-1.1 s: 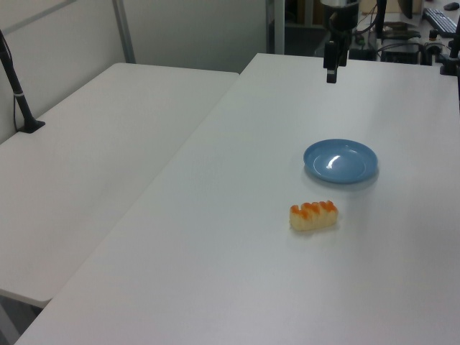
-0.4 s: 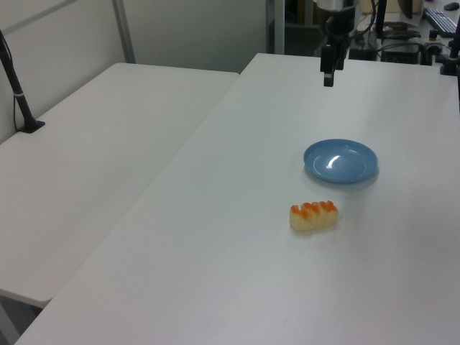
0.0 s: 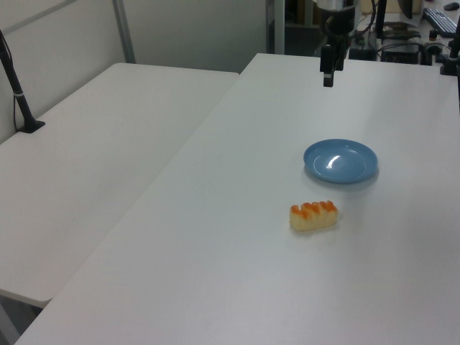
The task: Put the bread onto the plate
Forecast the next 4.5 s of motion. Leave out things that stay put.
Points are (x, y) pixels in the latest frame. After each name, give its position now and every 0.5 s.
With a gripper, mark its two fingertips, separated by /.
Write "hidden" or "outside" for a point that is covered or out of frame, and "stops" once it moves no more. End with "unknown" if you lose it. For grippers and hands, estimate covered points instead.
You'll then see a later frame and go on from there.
orange-topped bread roll: (313, 216) (313, 216) (313, 216) (313, 216) (313, 215) (307, 195) (323, 133) (332, 139) (335, 161) (335, 162)
gripper: (339, 73)/(329, 87) (335, 85)/(327, 100) (316, 151)/(315, 171) (311, 191)/(315, 213) (316, 206)/(321, 226) (310, 194)/(313, 206) (328, 124)/(328, 134) (335, 144)/(335, 155) (337, 151)/(339, 169) (332, 84)/(326, 101)

